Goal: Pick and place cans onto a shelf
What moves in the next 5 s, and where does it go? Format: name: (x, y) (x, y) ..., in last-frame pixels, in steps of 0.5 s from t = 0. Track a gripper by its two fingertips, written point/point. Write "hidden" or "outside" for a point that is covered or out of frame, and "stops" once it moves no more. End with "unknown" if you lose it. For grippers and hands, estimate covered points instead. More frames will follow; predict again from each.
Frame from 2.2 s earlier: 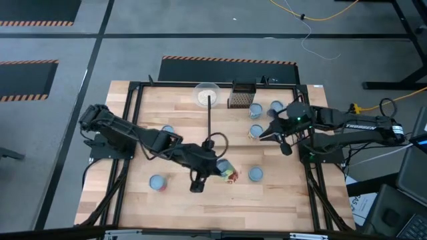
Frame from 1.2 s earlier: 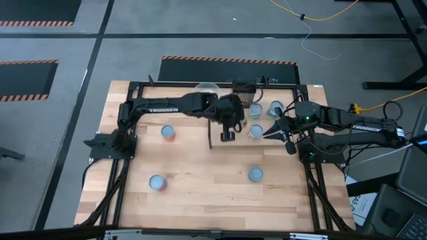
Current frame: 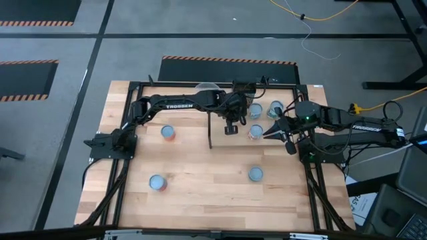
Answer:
robot's left gripper: (239, 117)/(239, 117) (238, 117)/(238, 118) (238, 117)/(238, 118) (239, 116)/(239, 119) (241, 114)/(241, 118) (237, 111)/(237, 115) (209, 131)/(209, 136) (185, 140)/(185, 144) (167, 139)/(170, 142) (173, 133)/(176, 135) (172, 132)/(174, 134)

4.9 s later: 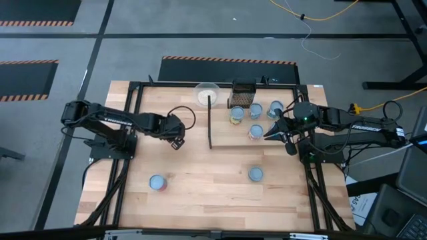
robot's left gripper: (172, 131)/(175, 134) (170, 133)/(172, 135) (176, 142)/(176, 142) (199, 175)/(199, 175) (212, 186)/(212, 187) (210, 181)/(210, 181) (210, 179)/(209, 180) (211, 177)/(209, 181) (210, 169)/(209, 173) (192, 154)/(192, 157) (188, 155)/(187, 158)
robot's right gripper: (265, 140)/(264, 137) (265, 140)/(264, 137) (265, 140)/(264, 137) (265, 140)/(264, 137) (265, 139)/(264, 137) (265, 139)/(264, 137) (265, 139)/(264, 137) (264, 139)/(264, 137) (260, 138)/(258, 132) (239, 155)/(236, 149) (230, 170)/(227, 164)

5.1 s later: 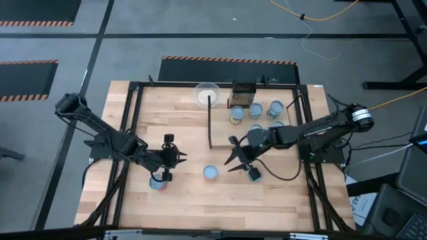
orange labeled can: (210, 173) (210, 173) (210, 173) (211, 172) (213, 170) (218, 165) (231, 148) (240, 129) stops
robot's right gripper: (228, 171)/(225, 165) (220, 176)/(216, 171) (218, 174)/(214, 169) (218, 175)/(214, 171) (217, 174)/(216, 173) (220, 172)/(219, 172) (233, 152)/(233, 152) (237, 135)/(237, 134) stops

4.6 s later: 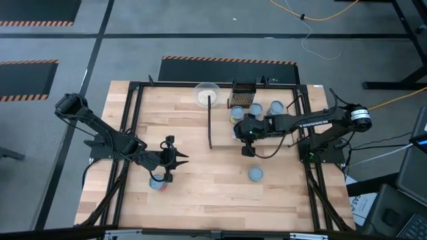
pink labeled can: (158, 183) (158, 183) (158, 183) (158, 183) (158, 183) (158, 183) hidden (158, 183) hidden hidden (194, 183)
robot's left gripper: (189, 157)/(189, 161) (189, 157)/(189, 161) (189, 157)/(189, 161) (189, 158)/(189, 162) (192, 160)/(193, 164) (196, 168)/(194, 174) (181, 188)/(180, 195) (157, 185)/(158, 191) (156, 187)/(156, 193) (158, 186)/(158, 190) (175, 189)/(175, 190)
robot's right gripper: (237, 137)/(237, 137) (237, 138)/(237, 136) (237, 140)/(237, 134) (238, 137)/(239, 131) (244, 145)/(243, 138) stops

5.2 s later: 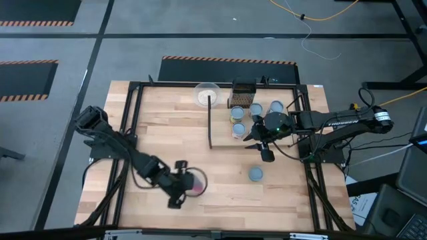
pink labeled can: (194, 183) (211, 173) (212, 164) stops
robot's left gripper: (191, 188)/(191, 189) (211, 175)/(211, 175) (209, 169)/(209, 169) (208, 167)/(208, 168) (208, 166)/(208, 168) (213, 165)/(213, 169) (206, 150)/(206, 152) (198, 149)/(198, 149) (202, 158)/(202, 158) (203, 164)/(203, 165) (205, 166)/(205, 166)
robot's right gripper: (245, 148)/(244, 141) (245, 148)/(244, 141) (245, 148)/(244, 141) (245, 148)/(244, 141) (245, 148)/(244, 141) (245, 151)/(243, 144) (231, 169)/(229, 162) (220, 176)/(218, 169) (217, 167)/(216, 160) (216, 161)/(216, 154) (217, 159)/(217, 153)

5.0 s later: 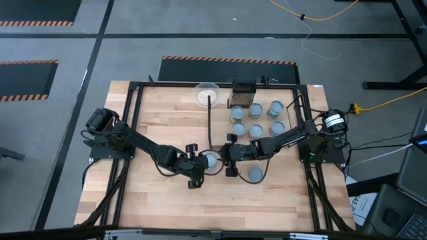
robot's right gripper: (217, 159)/(217, 153) (221, 161)/(221, 154) (214, 167)/(213, 160) (211, 170)/(210, 163) (210, 167)/(210, 160) (209, 168)/(209, 161) (210, 167)/(209, 160) (210, 169)/(209, 162) (210, 169)/(209, 162) (209, 170)/(208, 164) (209, 168)/(209, 166)

